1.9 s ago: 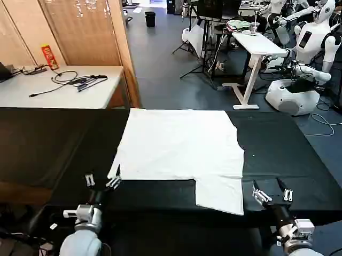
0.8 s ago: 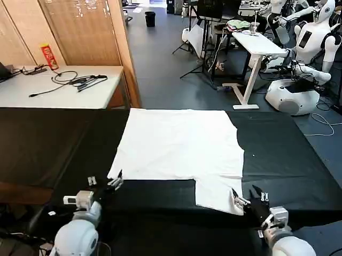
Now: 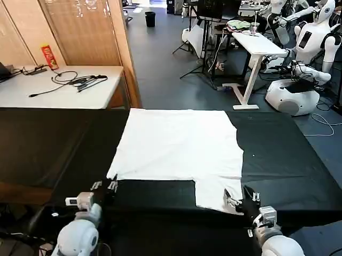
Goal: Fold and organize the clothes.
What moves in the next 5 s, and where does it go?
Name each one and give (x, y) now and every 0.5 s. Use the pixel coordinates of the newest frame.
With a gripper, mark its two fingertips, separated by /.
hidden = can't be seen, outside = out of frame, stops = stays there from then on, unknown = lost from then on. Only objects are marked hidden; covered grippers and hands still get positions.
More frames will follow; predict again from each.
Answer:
white printed T-shirt: (183, 151) (181, 153) (181, 154) (180, 152) (180, 144) (180, 141) (180, 140) (181, 141) (182, 142) (185, 143) (184, 145)
robot's left gripper: (115, 176)/(115, 176) (116, 179)/(116, 179) (111, 179)/(111, 179) (109, 171)/(109, 171) (113, 157)/(113, 157) (114, 141)/(131, 144) (112, 146)/(128, 149) (110, 152)/(126, 153) (119, 156)/(119, 156) (111, 161)/(128, 162) (117, 160)/(130, 160)
robot's right gripper: (236, 189)/(236, 189) (242, 192)/(242, 192) (249, 188)/(249, 188) (249, 173)/(249, 173) (245, 150)/(245, 150) (225, 140)/(243, 137) (230, 147)/(247, 145) (231, 160)/(248, 157) (242, 165)/(242, 165) (243, 169)/(243, 169) (243, 170)/(243, 170)

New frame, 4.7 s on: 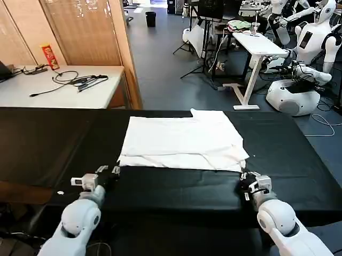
white printed T-shirt: (185, 143) (184, 146) (182, 148) (183, 155) (183, 159) (183, 159) (183, 159) (183, 159) (183, 159) (182, 158) (180, 157)
robot's left gripper: (111, 160)/(128, 161) (123, 163)/(124, 163) (121, 170)/(121, 170) (107, 185)/(126, 186) (109, 165)/(128, 167) (113, 139)/(130, 140) (115, 131)/(131, 132) (116, 127)/(131, 128) (118, 131)/(130, 131) (125, 133)/(125, 133) (124, 134)/(124, 134)
robot's right gripper: (244, 170)/(244, 170) (243, 170)/(243, 170) (246, 171)/(246, 171) (241, 181)/(259, 177) (240, 156)/(258, 152) (235, 126)/(251, 123) (223, 120)/(236, 116) (213, 118)/(226, 115) (208, 122)/(221, 118) (214, 122)/(214, 122) (213, 115)/(226, 113)

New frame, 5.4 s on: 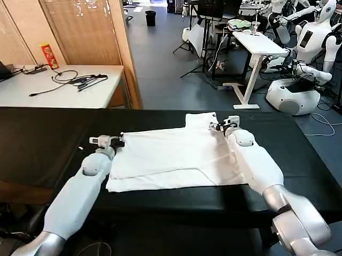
white printed T-shirt: (180, 157) (180, 157) (180, 158) (180, 163) (182, 168) (183, 169) (183, 169) (178, 169) (158, 166) (143, 163) (138, 161)
robot's left gripper: (125, 135)/(125, 135) (124, 136)/(124, 136) (120, 133)/(120, 133) (126, 137)/(126, 137) (123, 153)/(123, 153) (115, 161)/(132, 163) (114, 164)/(131, 165) (120, 170)/(120, 170) (108, 164)/(108, 164) (68, 147)/(68, 147) (114, 138)/(114, 138)
robot's right gripper: (219, 119)/(220, 119) (222, 123)/(222, 123) (227, 116)/(227, 116) (231, 131)/(231, 131) (236, 149)/(236, 149) (232, 160)/(248, 153) (232, 153)/(250, 147) (233, 152)/(252, 146) (230, 150)/(249, 145) (228, 150)/(247, 145) (229, 154)/(249, 150)

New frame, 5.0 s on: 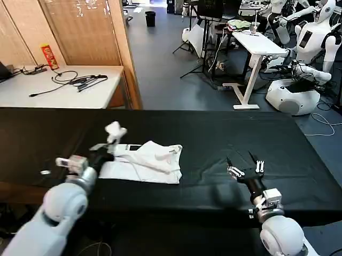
white printed T-shirt: (138, 161) (147, 162) (148, 163) (148, 163) (144, 162) (121, 156) (95, 147) (116, 146) (151, 157) (159, 163) (159, 162)
robot's left gripper: (114, 138)/(114, 138) (163, 150)/(180, 155) (148, 143)/(165, 146) (117, 145)/(134, 145) (124, 156)/(124, 156) (116, 151)/(116, 151) (59, 136)/(59, 136) (116, 120)/(116, 120) (184, 160)/(202, 165) (172, 153)/(190, 157) (154, 153)/(172, 156)
robot's right gripper: (229, 154)/(249, 150) (233, 155)/(252, 152) (227, 153)/(247, 149) (227, 153)/(246, 150) (230, 153)/(250, 150) (229, 151)/(248, 147) (228, 149)/(248, 145) (231, 153)/(251, 149) (236, 153)/(256, 150) (214, 161)/(232, 159) (202, 155)/(207, 155)

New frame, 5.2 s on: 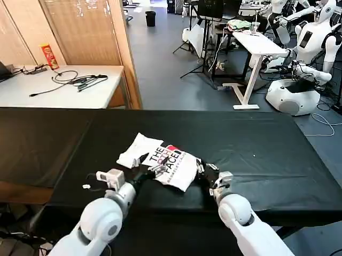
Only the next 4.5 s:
white printed T-shirt: (159, 162) (165, 159) (171, 156) (174, 154) stops
robot's left gripper: (152, 154)/(170, 157) (150, 154)/(168, 156) (139, 146)/(158, 147) (109, 136)/(129, 135) (105, 142)/(124, 142) (103, 146)/(123, 147) (108, 148)/(128, 149) stops
robot's right gripper: (198, 158)/(201, 158) (200, 151)/(203, 150) (203, 136)/(218, 132) (231, 135)/(249, 133) (254, 145)/(276, 145) (250, 144)/(271, 144) stops

